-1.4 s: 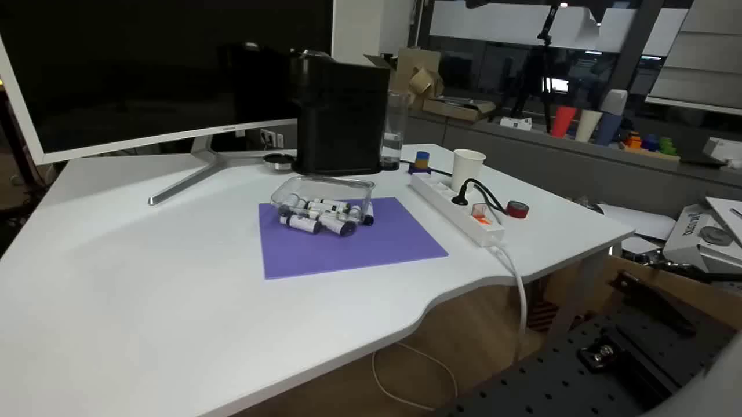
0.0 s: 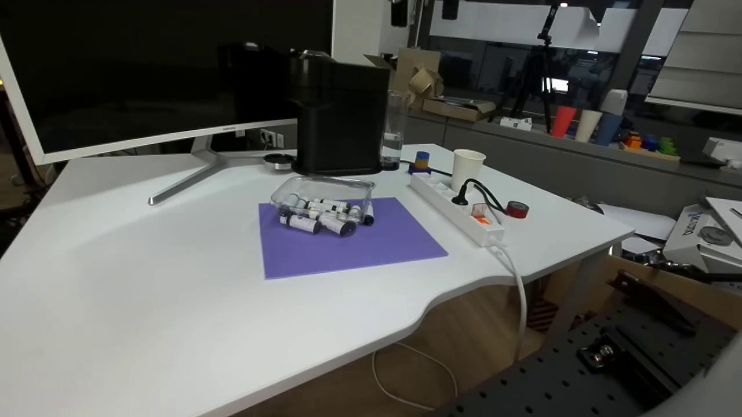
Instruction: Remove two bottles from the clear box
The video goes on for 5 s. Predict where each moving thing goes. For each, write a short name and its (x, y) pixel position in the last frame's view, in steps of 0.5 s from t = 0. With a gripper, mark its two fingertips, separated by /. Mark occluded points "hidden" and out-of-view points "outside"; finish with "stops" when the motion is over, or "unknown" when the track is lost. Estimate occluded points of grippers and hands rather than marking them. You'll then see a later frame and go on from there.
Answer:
gripper: (444, 20)/(401, 27) (404, 82)/(368, 92) (384, 105)/(352, 114) (377, 120)/(349, 138) (359, 159)/(333, 178) (341, 175)/(316, 196) (333, 184)/(309, 203) (336, 196)/(314, 215) (335, 203)/(317, 219) (333, 209)/(323, 219) (334, 214)/(328, 220)

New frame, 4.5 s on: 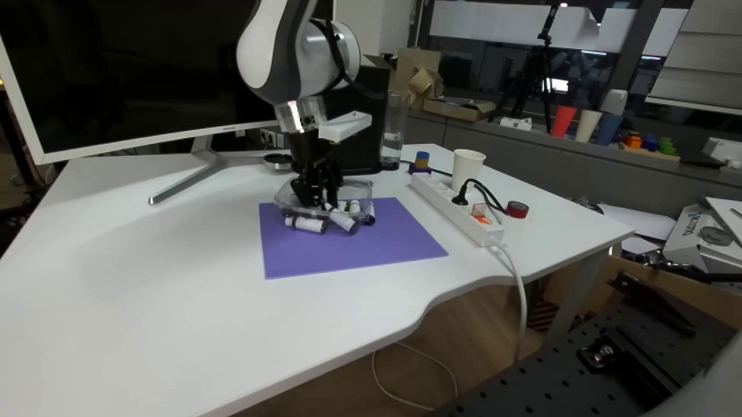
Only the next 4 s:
white bottle with dark end: (342, 220) (342, 211) (345, 201) (372, 177) (403, 172) (418, 196) (421, 216) (402, 229) (381, 235)
white bottle with yellow band: (322, 210) (323, 204) (327, 196) (355, 171) (388, 167) (404, 189) (408, 210) (413, 216) (421, 212)
gripper: (333, 211)/(324, 219) (334, 214)/(328, 220) (334, 195)/(327, 200) (356, 165)/(349, 168) (398, 169)/(390, 172) (417, 190)/(408, 193) (419, 211)/(410, 214) (422, 203)/(403, 209) (423, 182)/(391, 188)

